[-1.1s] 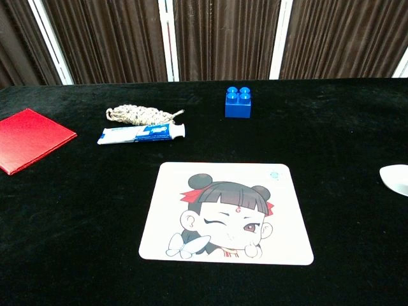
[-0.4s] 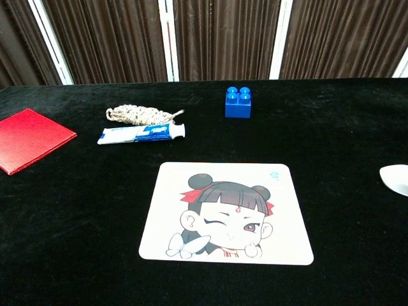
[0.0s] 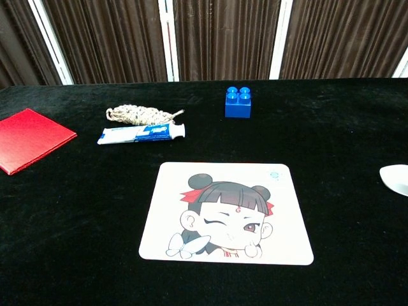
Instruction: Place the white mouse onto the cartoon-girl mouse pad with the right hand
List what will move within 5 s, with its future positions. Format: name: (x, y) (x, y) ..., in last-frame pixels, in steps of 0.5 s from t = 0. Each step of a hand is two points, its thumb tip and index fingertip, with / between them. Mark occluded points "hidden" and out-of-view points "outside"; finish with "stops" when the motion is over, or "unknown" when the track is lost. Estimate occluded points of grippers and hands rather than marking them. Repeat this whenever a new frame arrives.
white computer mouse: (407, 181) (407, 181) (407, 181) (407, 181) (407, 181) (407, 182) (407, 186) (401, 179) (362, 150) (290, 129) (265, 163)
right robot hand: outside outside outside (404, 194)/(389, 140) (399, 200)/(388, 158) (394, 199)/(387, 164) (396, 193)/(394, 171) (385, 186)/(384, 163) (348, 161)/(341, 135) (284, 148)/(265, 122) (269, 184)/(243, 164)

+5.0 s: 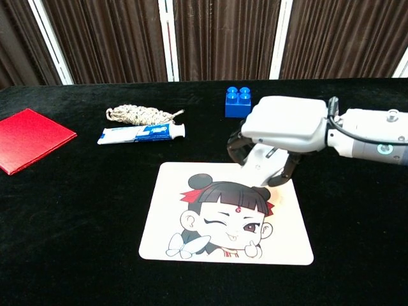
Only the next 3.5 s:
white computer mouse: (265, 163) (247, 190) (240, 203) (239, 205) (228, 211) stops
right robot hand: (269, 184)/(243, 164) (255, 208)/(224, 192) (249, 222)/(217, 205) (246, 224)/(216, 207) (250, 224)/(224, 209) (274, 188)/(232, 159) (334, 147)/(293, 93) outside

